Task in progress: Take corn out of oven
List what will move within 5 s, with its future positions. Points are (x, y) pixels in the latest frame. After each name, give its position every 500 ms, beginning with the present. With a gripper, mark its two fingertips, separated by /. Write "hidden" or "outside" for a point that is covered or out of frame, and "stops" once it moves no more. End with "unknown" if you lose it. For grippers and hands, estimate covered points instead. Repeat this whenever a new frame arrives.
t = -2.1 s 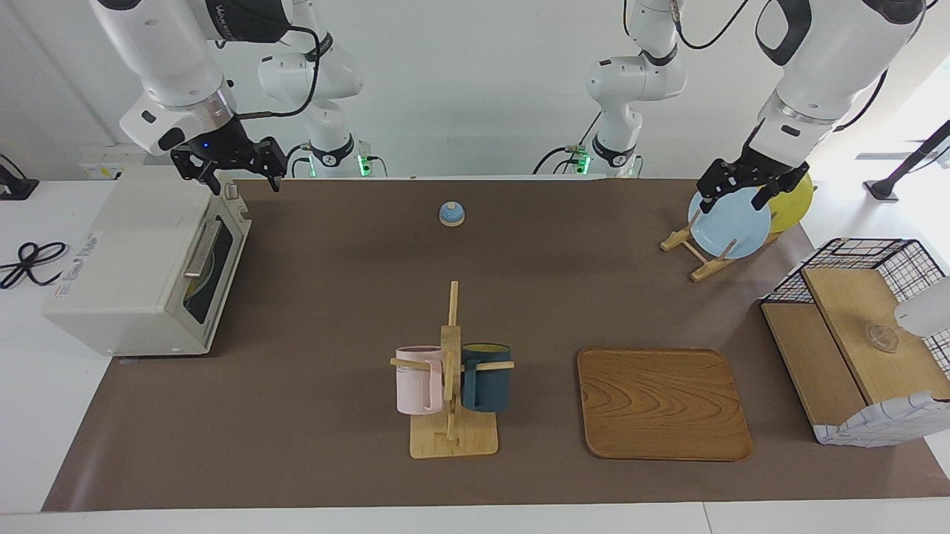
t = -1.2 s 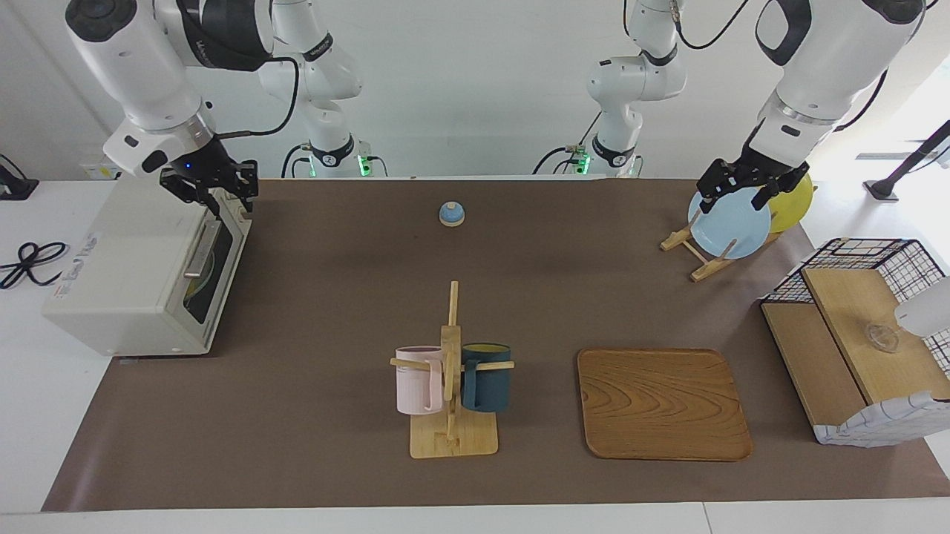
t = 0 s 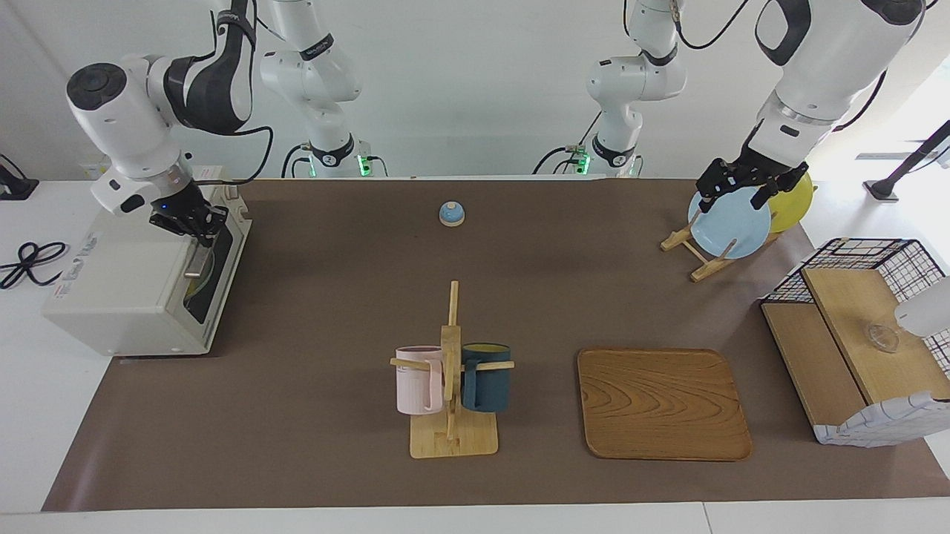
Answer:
toaster oven door: (214, 270) (214, 270) (219, 270) (238, 275) (253, 283) (260, 291) stops
yellow corn cob: hidden hidden (188, 271) (196, 268) (206, 266) (212, 267) stops
robot's right gripper: (207, 243)/(208, 243) (206, 244)/(207, 244) (226, 247)/(227, 247) (265, 268)/(266, 268) (291, 286)/(291, 286) (301, 297)/(302, 297) (321, 299)/(321, 299) (310, 279)/(311, 279) (247, 258)/(252, 258) (251, 260)/(261, 260) (249, 264)/(262, 264)

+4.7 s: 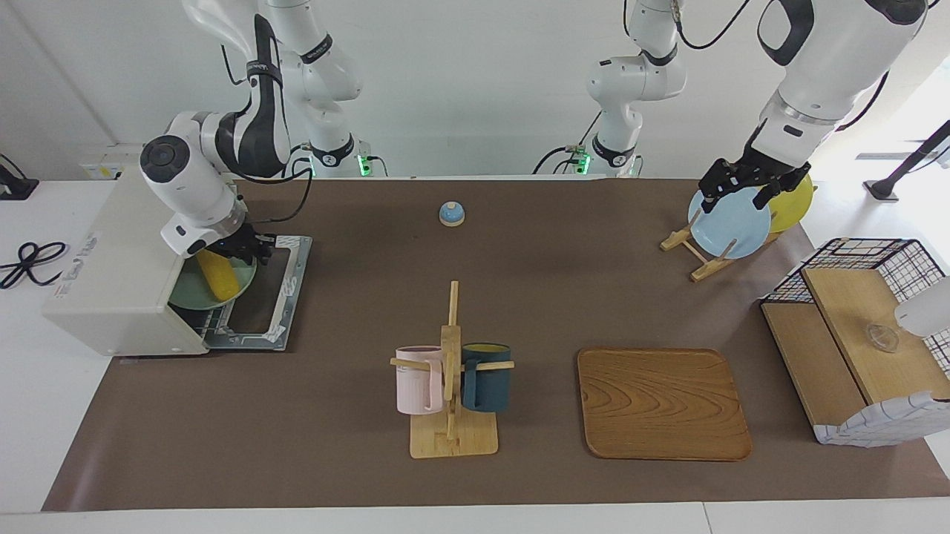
light green plate: (212, 273) (210, 271) (208, 269) (235, 276) (327, 265) (389, 269) (431, 277) stops
yellow corn cob: (217, 267) (217, 265) (219, 263) (233, 274) (300, 265) (365, 263) (422, 264) (441, 268) stops
robot's left gripper: (710, 209)/(758, 205) (712, 211)/(760, 207) (711, 211)/(759, 207) (710, 212)/(758, 208) (711, 212)/(760, 208) (712, 212)/(760, 208) (711, 214)/(759, 210) (707, 218)/(755, 214) (689, 217)/(736, 214) (615, 222)/(662, 220) (527, 223)/(570, 221)
robot's right gripper: (250, 262)/(264, 262) (246, 265)/(258, 264) (251, 263)/(253, 263) (275, 262)/(277, 261) (369, 250)/(370, 250) (430, 259)/(431, 259) (469, 275)/(470, 275) (469, 284)/(490, 284) (449, 267)/(465, 268) (358, 270)/(358, 270) (311, 275)/(311, 275)

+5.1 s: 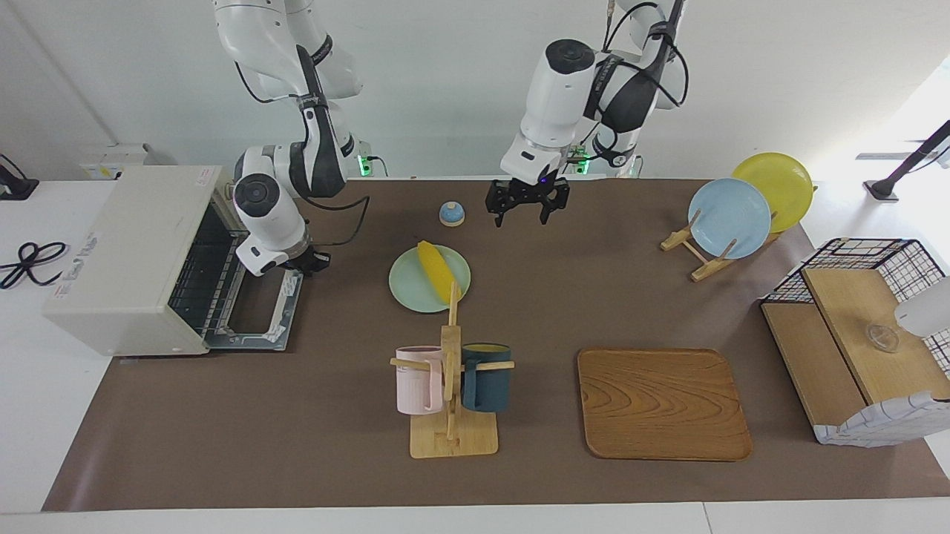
toaster oven door: (261, 292) (255, 288) (232, 273) (214, 270) stops
yellow corn cob: (436, 273) (437, 273) (438, 273) (441, 273) (442, 273) (459, 283) (577, 318) (645, 364) (679, 399) (674, 407) (670, 408)
robot's left gripper: (500, 226)/(541, 223) (440, 245)/(478, 240) (421, 279)/(457, 269) (424, 287)/(459, 278) (428, 286)/(449, 280) (442, 295)/(463, 289) (565, 331)/(588, 326) (663, 368)/(688, 366) (673, 414)/(697, 412) (666, 417)/(692, 417) (683, 398)/(729, 396)
robot's right gripper: (308, 274)/(309, 274) (306, 271)/(306, 271) (259, 242)/(259, 242) (209, 232)/(209, 232) (207, 223)/(220, 223) (230, 225)/(247, 223) (235, 217)/(261, 213) (224, 215)/(270, 209) (232, 210)/(286, 202) (220, 199)/(275, 195) (211, 198)/(266, 195)

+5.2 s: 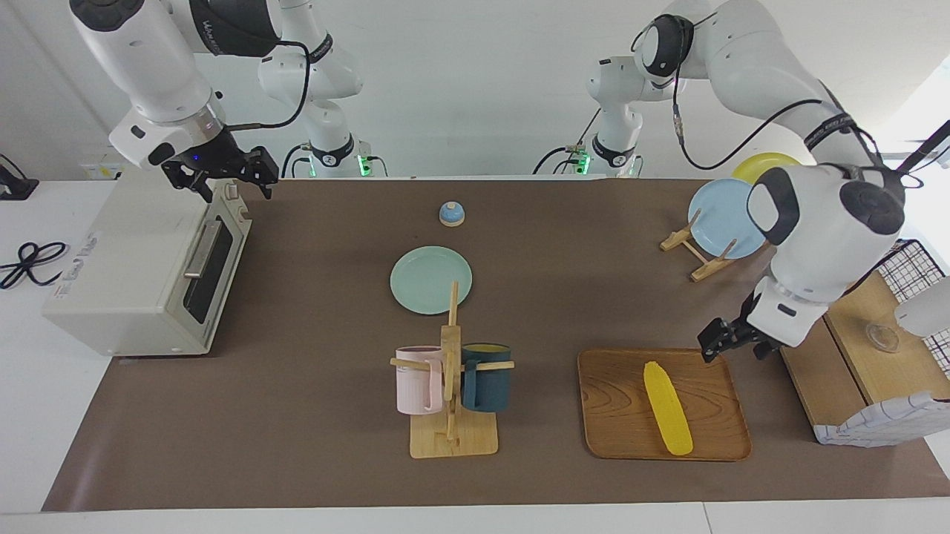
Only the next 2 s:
robot's left gripper: (710, 359)/(758, 355) (726, 249)/(777, 245) (715, 191)/(764, 187) (714, 198)/(762, 194) (717, 213)/(765, 208)

